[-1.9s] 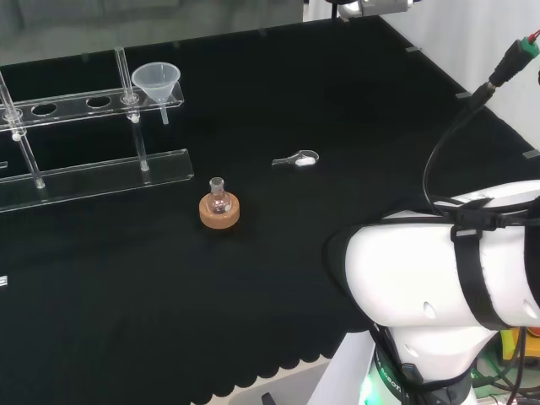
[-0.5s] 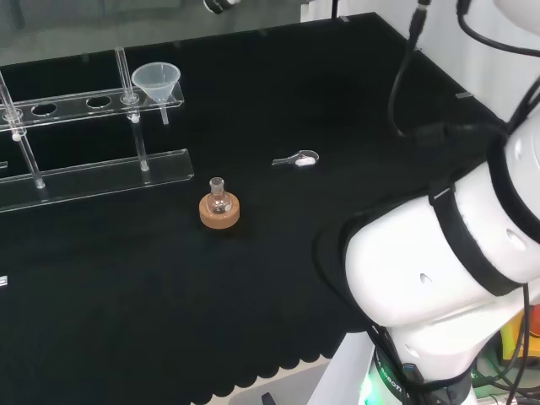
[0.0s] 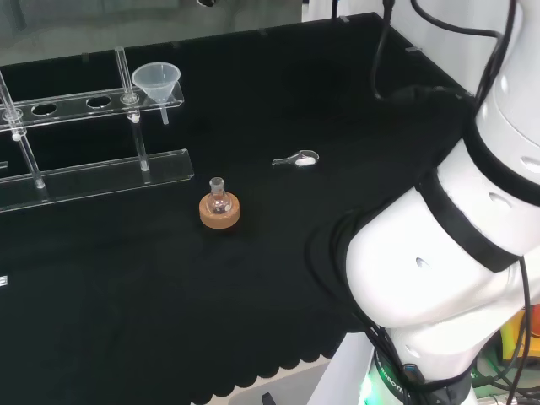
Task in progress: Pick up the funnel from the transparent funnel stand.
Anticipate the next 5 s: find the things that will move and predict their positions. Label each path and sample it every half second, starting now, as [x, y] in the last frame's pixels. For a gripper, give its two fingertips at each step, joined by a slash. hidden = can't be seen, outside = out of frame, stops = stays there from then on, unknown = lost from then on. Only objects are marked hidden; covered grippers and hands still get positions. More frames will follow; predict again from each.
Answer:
robot gripper: [208, 5]/[201, 1] outside outside [184, 19]/[186, 6] [182, 26]/[185, 11] [179, 39]/[183, 21] [174, 50]/[177, 31] [167, 60]/[171, 39] [160, 69]/[165, 48] [155, 91]/[159, 66] [144, 101]/[150, 75]

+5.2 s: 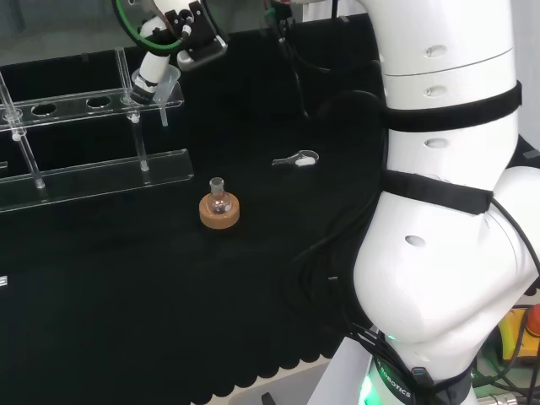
translucent plastic funnel: [158, 86] [158, 86] [158, 86] [158, 85] [158, 84] [157, 85] [156, 83] [154, 80] [155, 70] [158, 49] [165, 36]
robot gripper: [138, 102]/[145, 77] [139, 101]/[145, 76] [143, 99]/[149, 75] [147, 100]/[152, 79] [144, 103]/[150, 83] [145, 102]/[150, 86] [146, 100]/[150, 87] [145, 99]/[149, 86] [147, 91]/[151, 78] [152, 74]/[156, 62] [160, 62]/[163, 50]

